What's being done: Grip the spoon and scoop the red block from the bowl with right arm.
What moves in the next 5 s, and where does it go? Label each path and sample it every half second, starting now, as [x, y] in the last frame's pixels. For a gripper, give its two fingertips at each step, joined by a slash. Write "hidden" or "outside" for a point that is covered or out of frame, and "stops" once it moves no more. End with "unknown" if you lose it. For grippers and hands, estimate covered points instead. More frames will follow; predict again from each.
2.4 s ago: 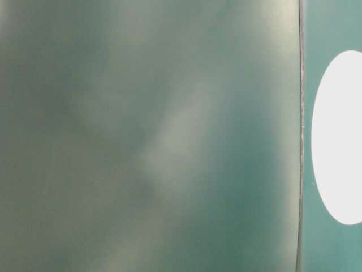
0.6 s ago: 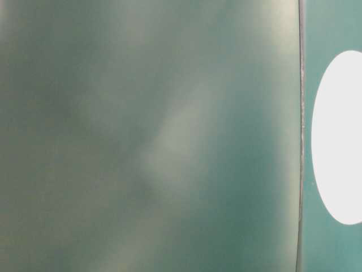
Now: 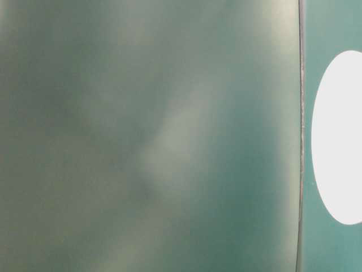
red plastic spoon: hidden hidden [338, 39] [281, 56] [235, 73] [230, 82] [264, 84] [297, 87] [335, 82] [349, 97] [350, 122]
black robot gripper: outside outside outside outside [220, 14]/[215, 23] [207, 30]/[203, 40] [230, 41]/[226, 51] [260, 55]/[257, 63] [303, 60]/[300, 67] [321, 80]/[319, 86] [324, 105]/[322, 110]

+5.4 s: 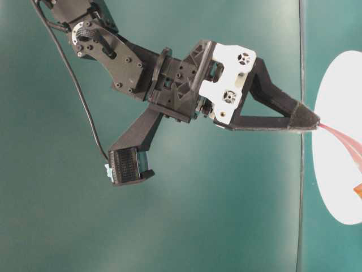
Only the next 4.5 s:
red plastic spoon: [345, 142] [334, 152] [310, 165] [256, 166] [233, 136] [249, 110] [243, 108] [228, 111] [224, 112] [221, 113]
small red-orange block: [360, 192] [347, 194] [317, 202] [255, 192] [228, 152] [245, 126] [239, 125] [223, 128] [220, 130] [217, 131]
black robot gripper: [320, 121]/[317, 126] [304, 125]/[301, 131] [280, 131]/[277, 137] [237, 127]/[233, 131] [220, 89]/[215, 95] [236, 61]/[230, 67] [228, 58]/[222, 65] [211, 60]/[206, 67] [208, 62]/[202, 69] [205, 64]/[200, 71]

